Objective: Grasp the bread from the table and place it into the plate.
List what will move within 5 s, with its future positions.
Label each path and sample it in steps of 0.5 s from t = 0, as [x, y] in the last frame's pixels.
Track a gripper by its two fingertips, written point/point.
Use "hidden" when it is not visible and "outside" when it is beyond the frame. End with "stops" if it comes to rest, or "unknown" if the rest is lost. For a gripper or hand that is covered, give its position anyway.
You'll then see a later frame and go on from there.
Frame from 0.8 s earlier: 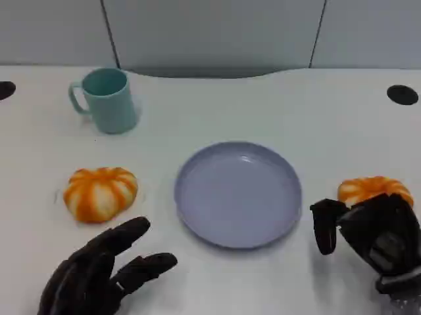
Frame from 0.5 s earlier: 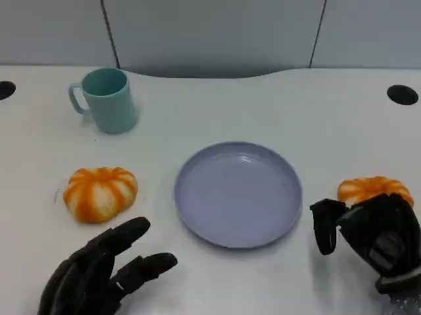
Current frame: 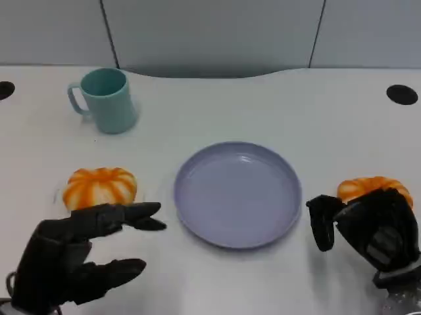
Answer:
orange striped ring bread: [101, 194] [101, 194] [105, 186] [109, 177] [138, 176] [202, 188] [229, 195] [229, 200] [230, 203] stops
left gripper: [144, 264]/[159, 206] [132, 226]/[140, 139] [128, 213]/[139, 146] [124, 200]/[137, 153] [145, 195]/[162, 158] [202, 203]/[226, 159] [213, 213]/[225, 168] [193, 222]/[180, 181] [181, 236]/[149, 196] [184, 251]/[155, 209] [177, 251]/[148, 211]
right gripper: [325, 249]/[339, 217] [322, 247]/[335, 217] [320, 248]/[333, 219] [318, 248]/[330, 222] [314, 248]/[327, 225] [309, 249]/[323, 228] [310, 248]/[325, 227] [316, 245]/[331, 222] [330, 243]/[342, 219] [344, 245]/[344, 218] [338, 246]/[334, 216]

